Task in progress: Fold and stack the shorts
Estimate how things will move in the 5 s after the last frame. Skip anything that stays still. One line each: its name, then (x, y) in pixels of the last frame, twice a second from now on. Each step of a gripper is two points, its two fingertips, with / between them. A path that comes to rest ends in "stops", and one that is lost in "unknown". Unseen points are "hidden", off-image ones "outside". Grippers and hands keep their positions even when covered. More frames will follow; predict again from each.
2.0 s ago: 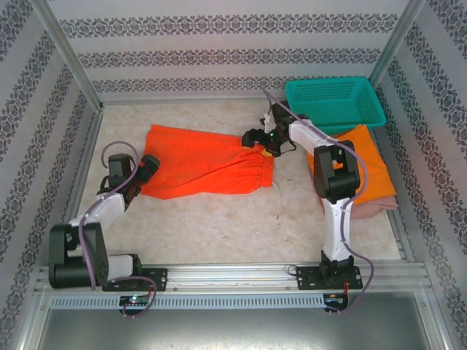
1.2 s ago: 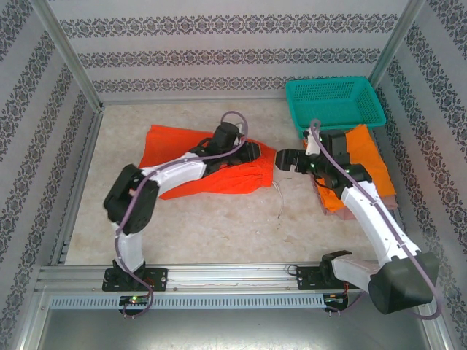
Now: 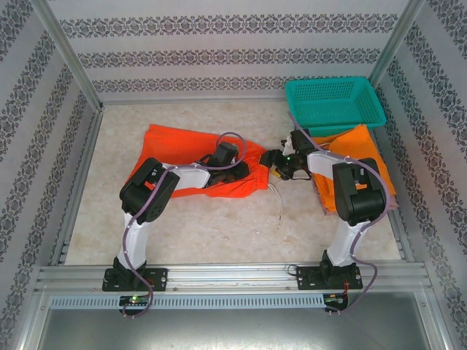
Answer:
red-orange drawstring shorts: (198, 163) (198, 163) (201, 164) (218, 165) (249, 166) (251, 167) (249, 168) (247, 170) (245, 172) (252, 180) (256, 184)
robot's left gripper: (243, 172)/(246, 171) (243, 172)/(246, 171) (239, 173)/(243, 171) (195, 145)/(211, 138) (178, 167)/(196, 159) (179, 177)/(196, 168) (177, 176)/(194, 166) (186, 168)/(200, 157) (187, 167)/(197, 156) (184, 175)/(195, 165) (199, 190)/(207, 183)
robot's right gripper: (260, 163)/(271, 172) (257, 165)/(266, 172) (258, 170)/(258, 171) (277, 161)/(278, 161) (308, 137)/(309, 137) (282, 127)/(283, 127) (207, 143)/(229, 139) (227, 154)/(248, 156) (214, 176)/(232, 175) (235, 200)/(250, 198) (224, 167)/(240, 165)

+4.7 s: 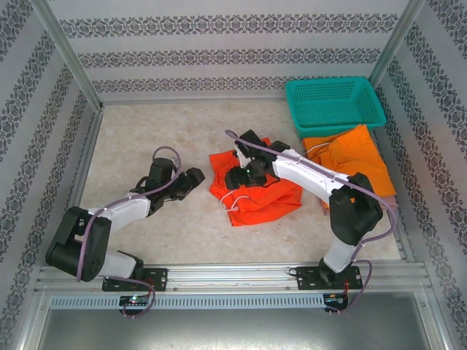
robot's left gripper: (193, 185)/(203, 176) (203, 188)/(210, 182) (210, 188)/(214, 185) (214, 184)/(214, 184) (220, 159)/(220, 159) (208, 167)/(214, 162) (180, 162)/(191, 151) (217, 169)/(230, 160) (221, 190)/(233, 185) (225, 198)/(233, 194) (230, 191)/(230, 191)
robot's right gripper: (230, 186)/(246, 184) (223, 171)/(239, 168) (222, 176)/(238, 172) (229, 177)/(230, 177) (232, 156)/(233, 156) (221, 165)/(224, 165) (203, 160)/(220, 165) (242, 138)/(262, 148) (256, 168)/(275, 178) (253, 167)/(272, 178) (254, 173)/(273, 183)

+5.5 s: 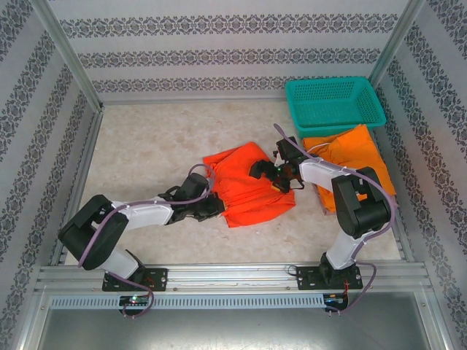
red-orange drawstring shorts: (250, 185) (248, 186) (247, 186) (244, 187) (245, 188) (245, 188) (246, 188) (251, 186) (278, 179) (316, 168) (339, 159)
robot's left gripper: (224, 209)/(224, 209) (213, 204)/(222, 199) (220, 173)/(233, 165) (209, 179)/(221, 170) (218, 166)/(228, 162) (220, 196)/(223, 195) (220, 196)/(224, 194) (215, 188)/(225, 184) (204, 183)/(223, 177) (203, 184)/(222, 178) (201, 184)/(219, 178)
robot's right gripper: (253, 176)/(272, 186) (252, 170)/(271, 181) (255, 171)/(274, 181) (258, 194)/(276, 205) (266, 165)/(289, 170) (265, 176)/(283, 178) (260, 179)/(272, 181) (269, 183)/(269, 183) (295, 166)/(295, 166) (326, 153)/(327, 153) (359, 140)/(359, 140)

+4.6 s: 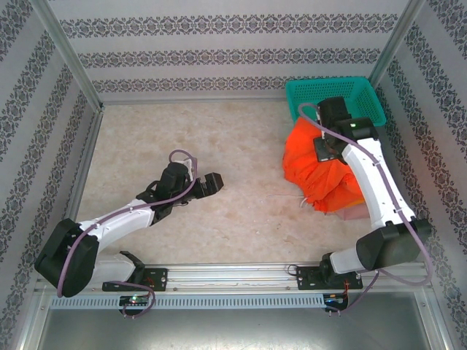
red-orange drawstring shorts: (324, 166) (342, 157) (348, 161) (351, 165) (352, 167) (352, 167) (351, 167) (350, 166) (349, 165) (341, 162) (340, 162)
robot's left gripper: (202, 186)/(221, 180) (200, 184)/(219, 178) (199, 187)/(217, 181) (197, 186)/(214, 180) (194, 185)/(212, 178) (187, 184)/(206, 177) (132, 167)/(159, 159) (111, 181)/(137, 172) (118, 173)/(143, 165) (130, 169)/(155, 166) (132, 163)/(157, 161)
robot's right gripper: (332, 151)/(332, 151) (365, 141)/(366, 140) (383, 150)/(384, 150) (381, 150)/(409, 151) (345, 120)/(369, 130) (332, 128)/(350, 143) (330, 125)/(351, 136) (319, 164)/(343, 169) (313, 160)/(337, 161) (300, 158)/(323, 157) (301, 157)/(325, 156)

